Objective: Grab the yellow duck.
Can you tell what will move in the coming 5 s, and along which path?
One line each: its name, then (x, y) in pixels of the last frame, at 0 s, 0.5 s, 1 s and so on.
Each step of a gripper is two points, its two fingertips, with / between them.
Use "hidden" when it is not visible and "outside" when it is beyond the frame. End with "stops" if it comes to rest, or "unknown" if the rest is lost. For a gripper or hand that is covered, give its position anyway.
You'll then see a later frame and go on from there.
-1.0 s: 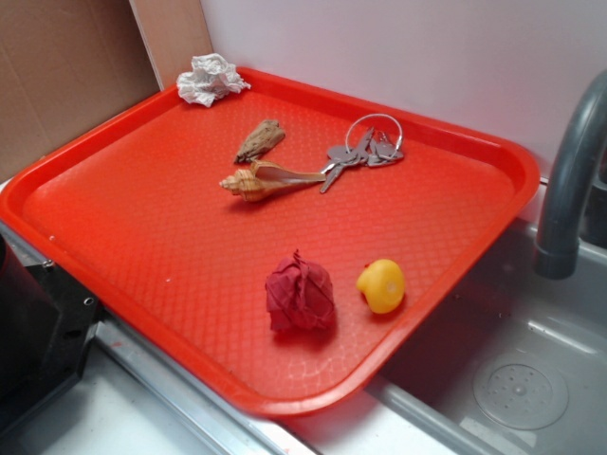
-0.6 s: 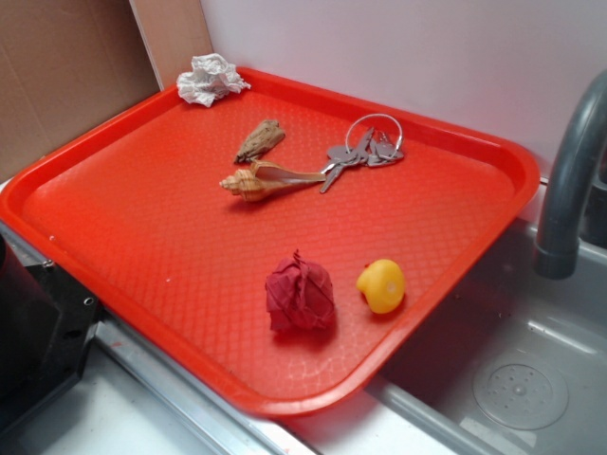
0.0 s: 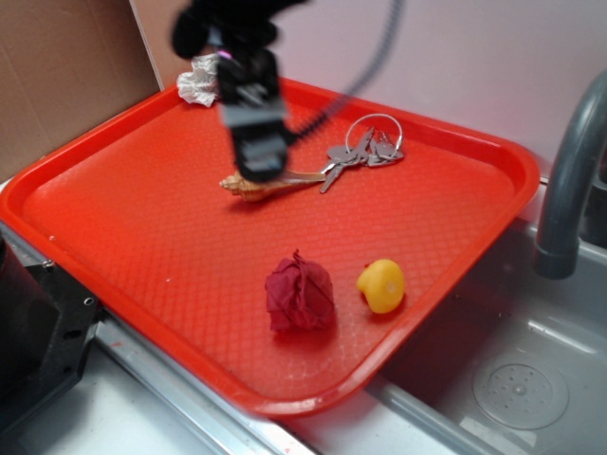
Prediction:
yellow rubber duck: (381, 286) (381, 286) (381, 286) (381, 286) (381, 286) (381, 286) (381, 286) (381, 286) (380, 298) (348, 303) (296, 300)
crumpled red paper ball: (300, 296) (296, 297) (279, 304) (267, 308) (258, 310) (251, 312) (251, 312) (251, 312) (251, 312) (243, 314) (230, 317)
robot's right gripper: (245, 90)/(260, 149) (346, 163)/(352, 231) (333, 272)/(352, 347) (312, 325)/(328, 407) (312, 324)/(329, 406) (289, 252)/(307, 328) (305, 260)/(331, 332) (342, 259)/(369, 326) (399, 260)/(426, 316) (345, 274)/(356, 299) (253, 229)/(263, 248)

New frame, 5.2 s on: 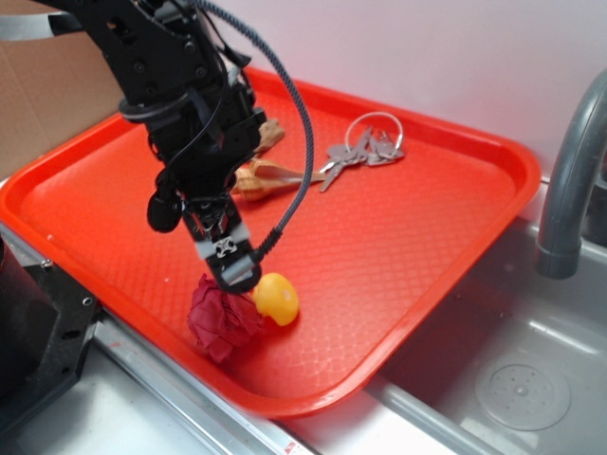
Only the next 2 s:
yellow rubber duck: (275, 299) (275, 299) (247, 258) (212, 208) (176, 158)
robot's right gripper: (238, 227)/(253, 252) (212, 251)/(272, 280) (241, 275)/(303, 302) (274, 296)/(319, 320) (209, 191)/(247, 210)

